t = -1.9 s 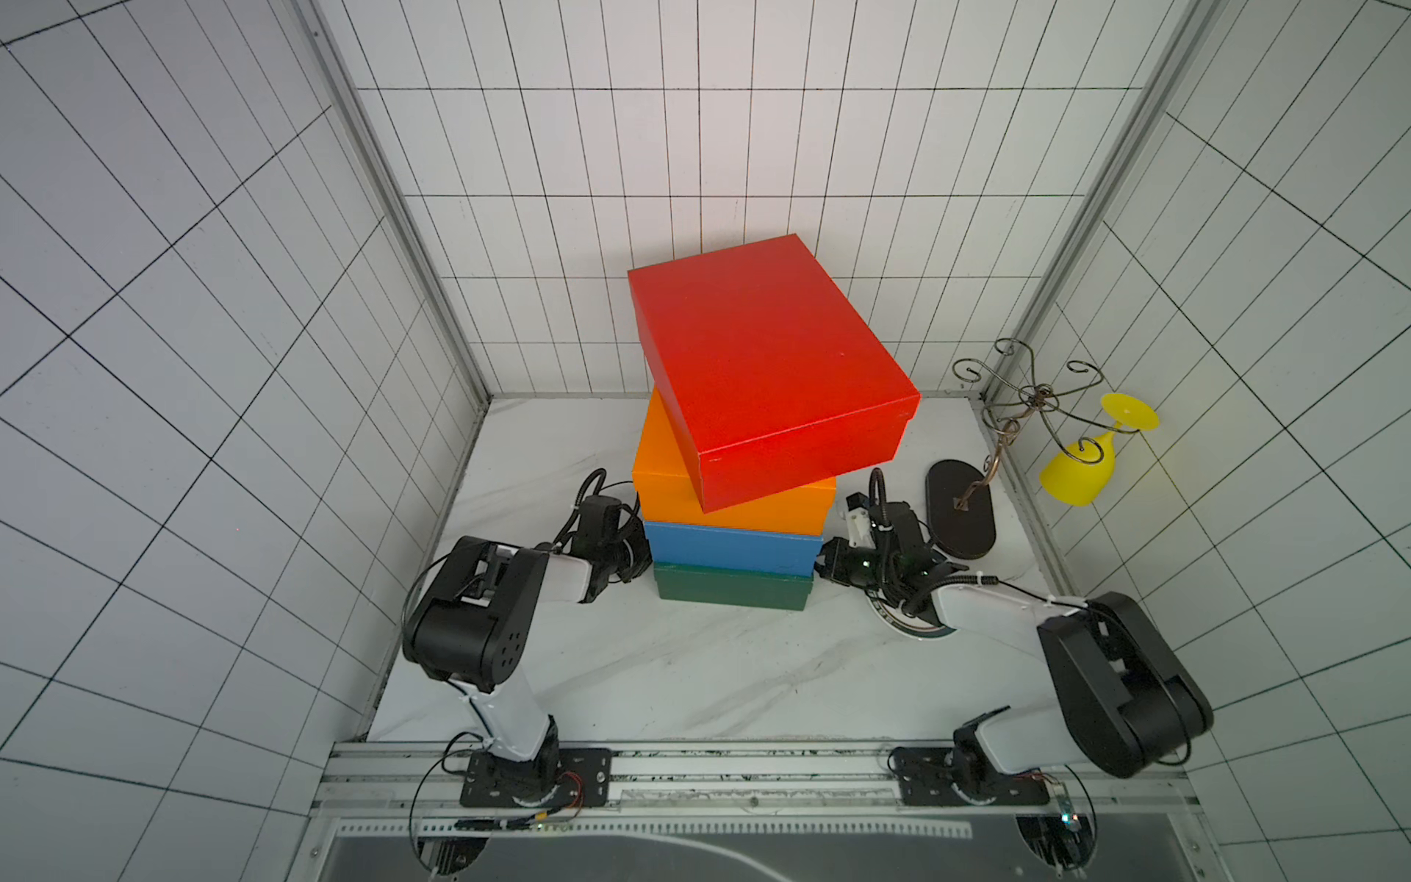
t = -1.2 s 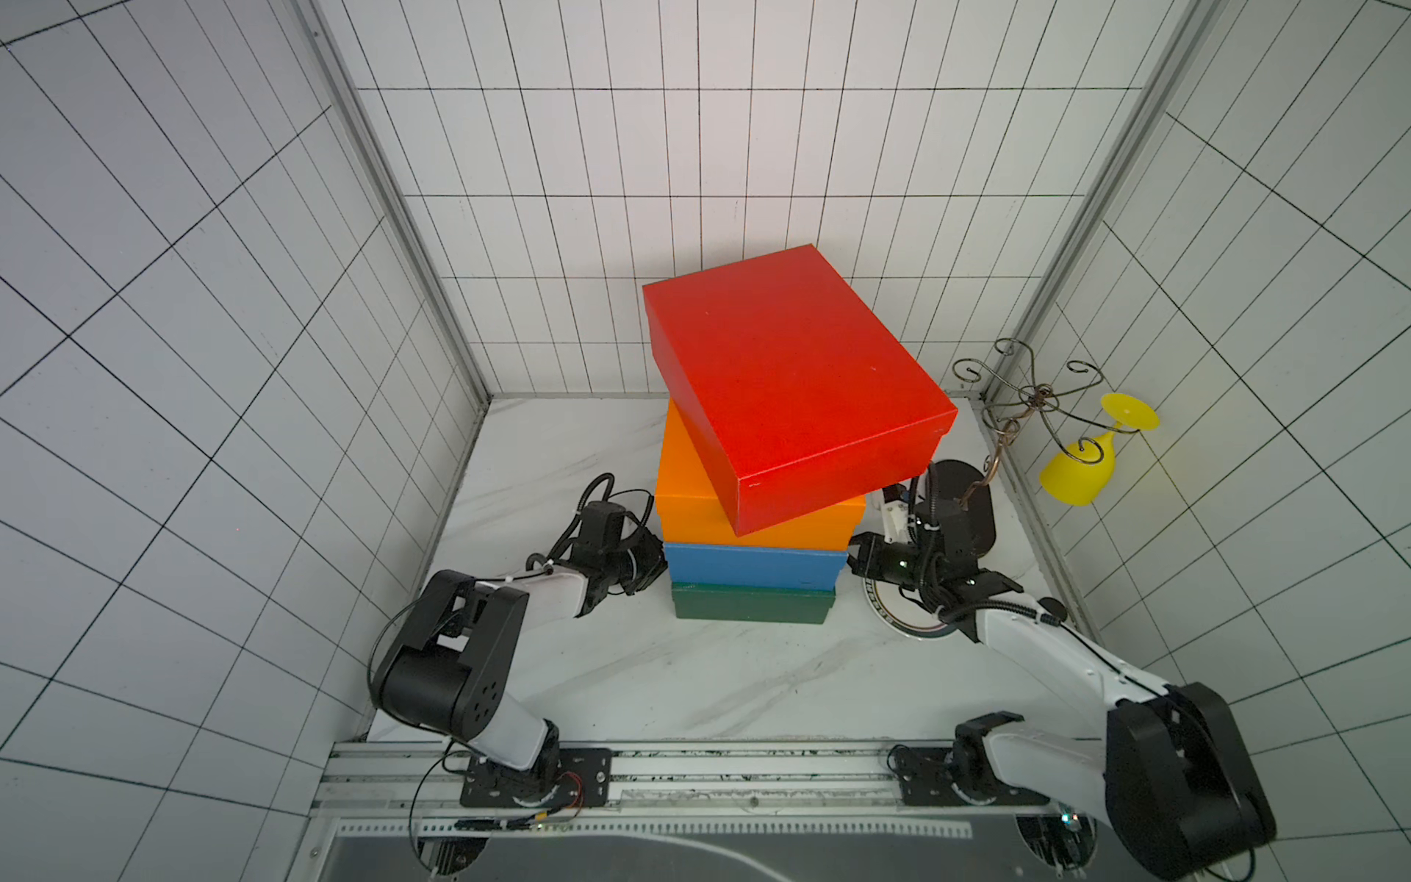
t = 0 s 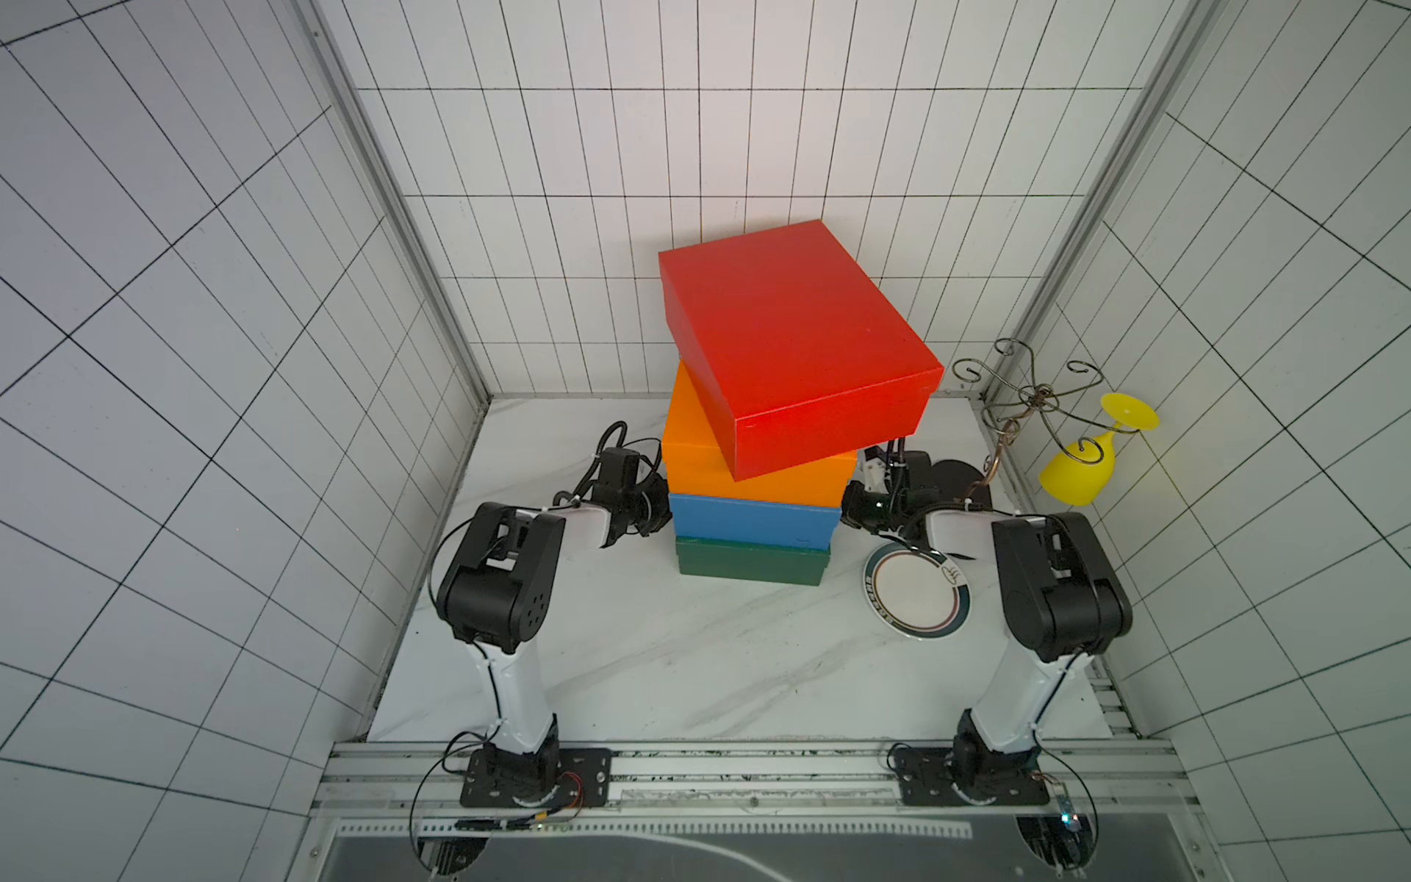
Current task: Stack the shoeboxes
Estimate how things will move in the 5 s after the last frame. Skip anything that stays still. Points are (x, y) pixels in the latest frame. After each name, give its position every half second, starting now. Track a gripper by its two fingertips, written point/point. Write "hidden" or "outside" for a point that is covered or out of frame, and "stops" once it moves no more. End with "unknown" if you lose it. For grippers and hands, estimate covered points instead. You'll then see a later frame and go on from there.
red shoebox: (796, 344) (789, 342) (789, 342) (789, 342) (789, 342) (775, 342) stops
robot's left gripper: (683, 504)/(688, 498) (654, 490)/(658, 483) (614, 439)/(620, 432) (621, 404)/(628, 397) (640, 394)/(647, 386) (658, 375)/(666, 367) (635, 363)/(642, 354) (640, 364)/(647, 355) (660, 345)/(666, 336) (630, 372)/(636, 364) (652, 371)/(658, 363)
robot's right gripper: (819, 502)/(820, 503) (831, 472)/(832, 472) (886, 441)/(888, 442) (907, 444)/(910, 445) (918, 417)/(922, 418) (895, 419)/(898, 419) (869, 430)/(872, 430) (865, 434)/(867, 434) (857, 430)/(860, 430) (854, 410)/(856, 410) (855, 396)/(858, 396)

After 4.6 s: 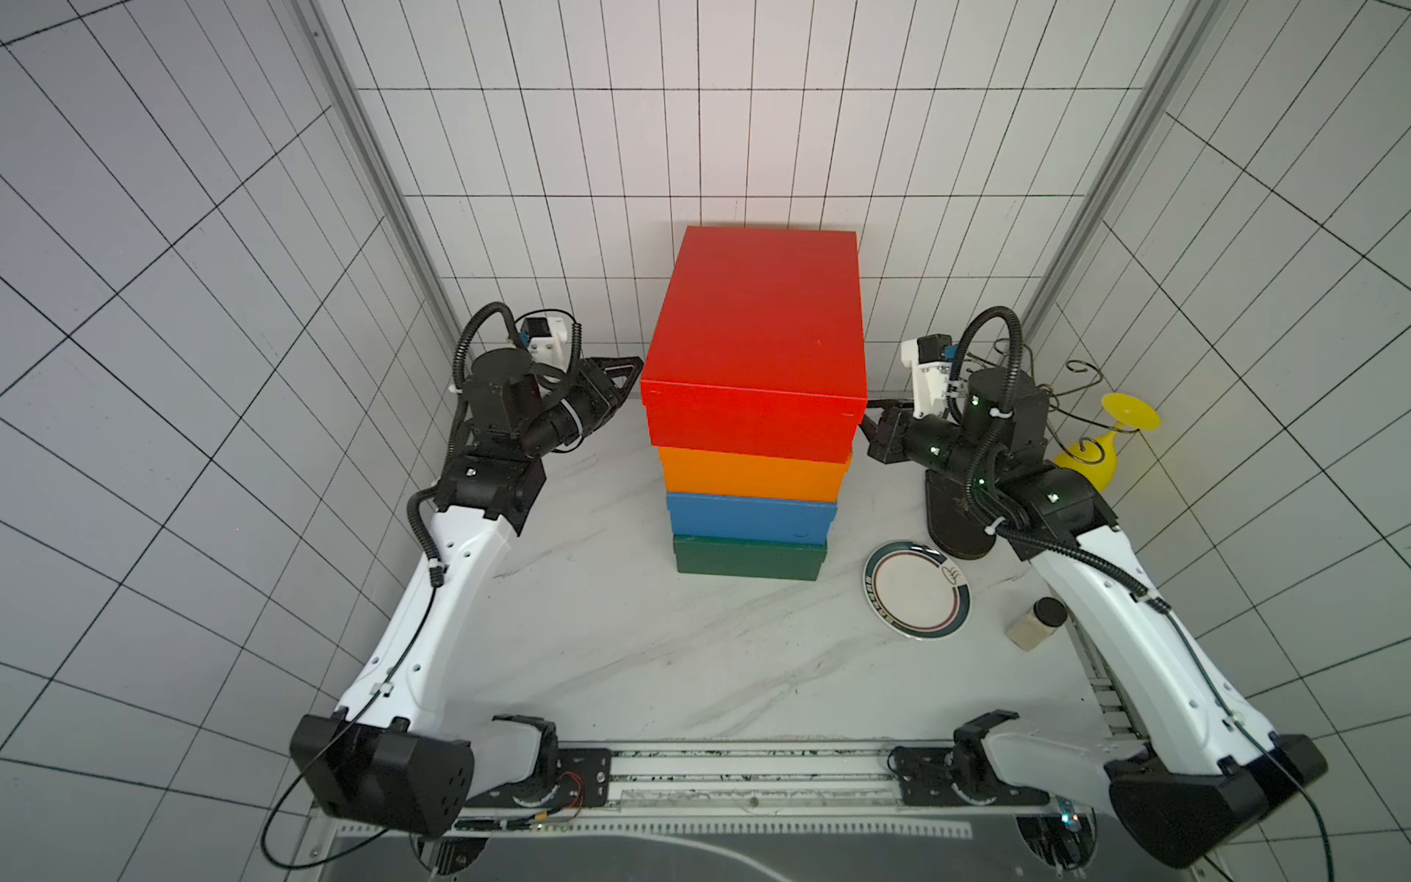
robot's left gripper: (634, 370)/(641, 362) (656, 368)/(662, 359) (663, 358)/(670, 350) (662, 357)/(668, 349) (657, 356)/(664, 348) (617, 378)/(623, 369) (627, 434)/(633, 425) (656, 441)/(662, 433) (664, 438)/(670, 430) (651, 423)/(657, 415) (640, 372)/(646, 364)
robot's right gripper: (852, 406)/(854, 406) (855, 395)/(858, 395) (858, 388)/(860, 388) (854, 379)/(856, 379) (859, 377)/(861, 378) (879, 378)/(881, 378) (864, 436)/(866, 437) (850, 444)/(852, 445) (838, 452)/(839, 453) (850, 457)/(852, 458) (865, 395)/(867, 395)

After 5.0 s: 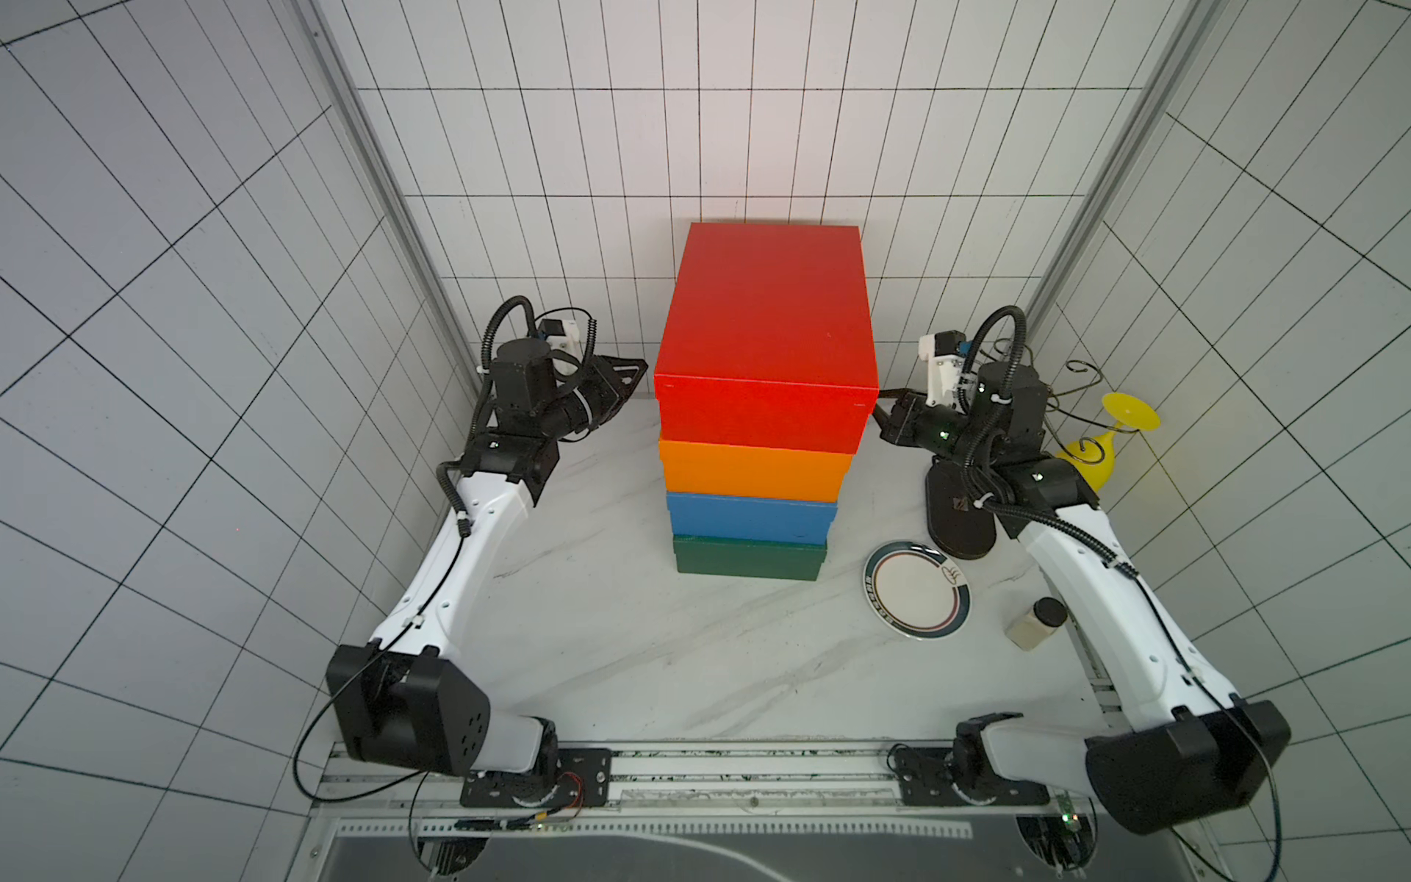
robot's left gripper: (639, 372)/(645, 364) (660, 377)/(667, 370) (660, 377)/(667, 369) (656, 379)/(663, 371) (663, 377)/(670, 369) (656, 374)/(663, 366) (651, 369)/(658, 361) (655, 368)/(663, 359) (659, 367)/(666, 359) (610, 373)/(617, 364) (628, 482)/(635, 474)
robot's right gripper: (865, 396)/(867, 396) (850, 393)/(852, 394) (854, 381)/(855, 382) (851, 345)/(853, 346) (855, 340)/(857, 340) (864, 336)/(866, 337) (877, 383)/(879, 384) (858, 399)/(860, 399) (862, 400)/(864, 400) (872, 428)/(874, 428) (858, 516)/(860, 517)

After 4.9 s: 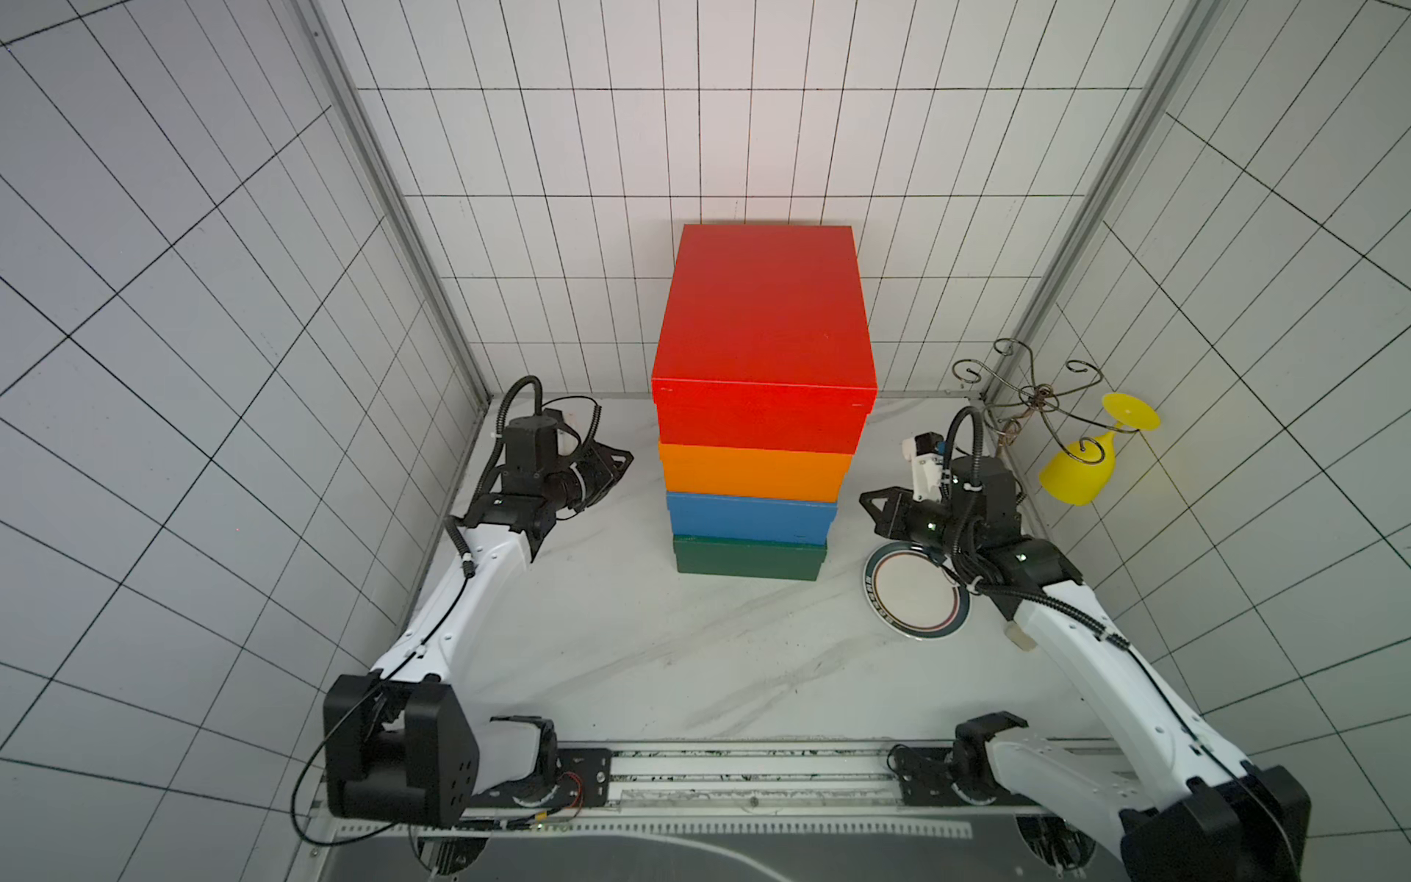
robot's left gripper: (623, 464)/(631, 456) (653, 491)/(659, 485) (667, 493)/(673, 487) (670, 493)/(676, 487) (669, 490)/(676, 483) (668, 489)/(674, 482) (667, 490)/(673, 484) (665, 493)/(671, 487) (664, 500)/(669, 495) (662, 504)/(669, 498) (643, 510)/(658, 495)
robot's right gripper: (861, 497)/(863, 498) (842, 532)/(844, 533) (828, 533)/(829, 533) (826, 533)/(827, 533) (826, 531)/(828, 531) (825, 533)/(827, 533) (828, 531)/(829, 531) (829, 533)/(830, 533) (829, 537)/(830, 538) (830, 539)/(831, 540) (839, 531)/(841, 532)

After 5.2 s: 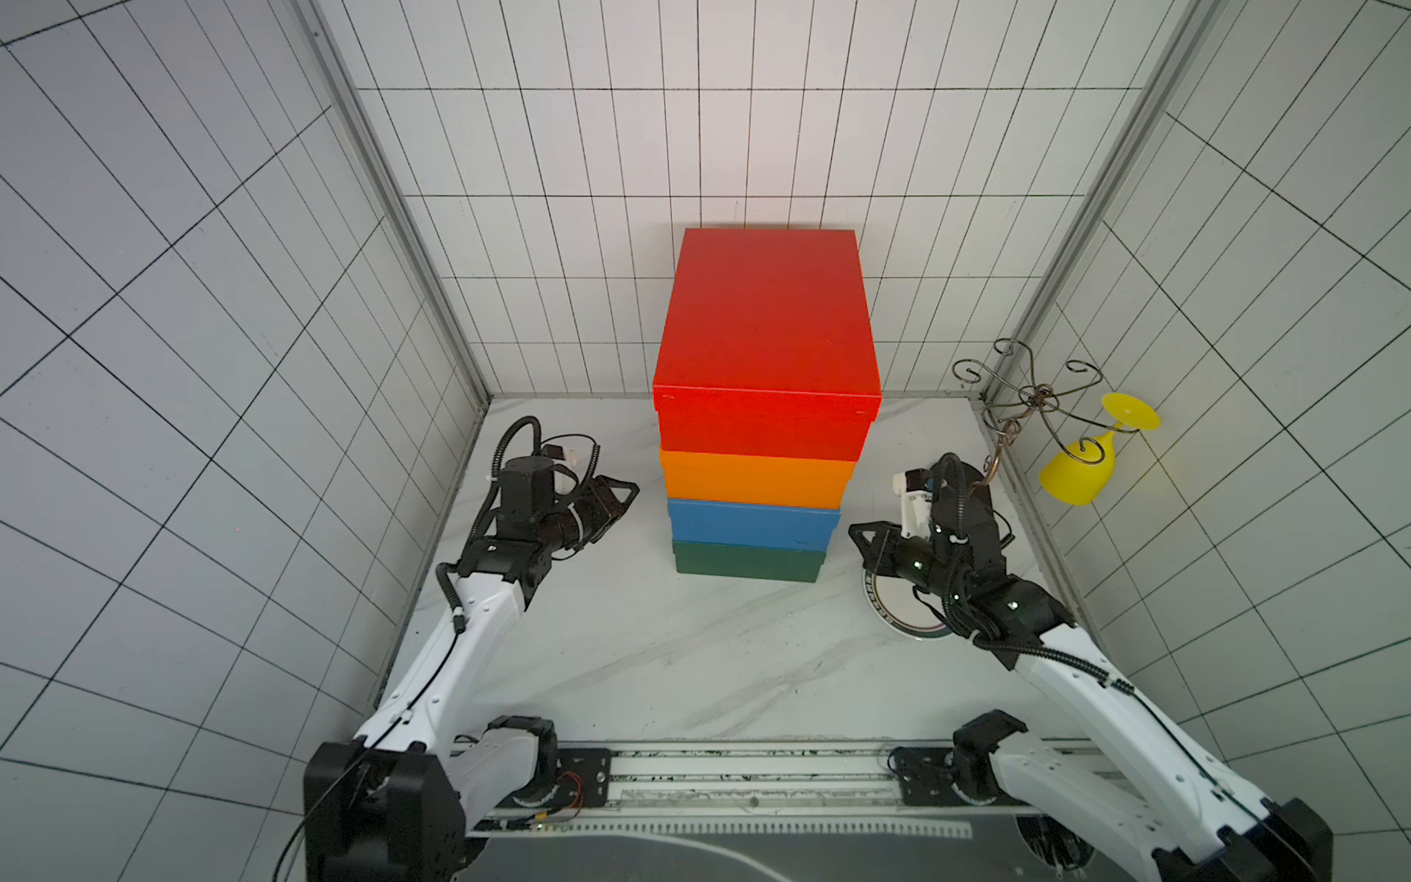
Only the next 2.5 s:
robot's left gripper: (621, 504)/(636, 488) (554, 494)/(591, 465) (521, 489)/(567, 466) (520, 526)/(570, 509) (543, 511)/(595, 503) (540, 502)/(593, 495)
robot's right gripper: (849, 530)/(853, 531) (870, 519)/(922, 526) (911, 496)/(973, 506) (898, 506)/(960, 509) (927, 515)/(985, 528) (920, 515)/(975, 525)

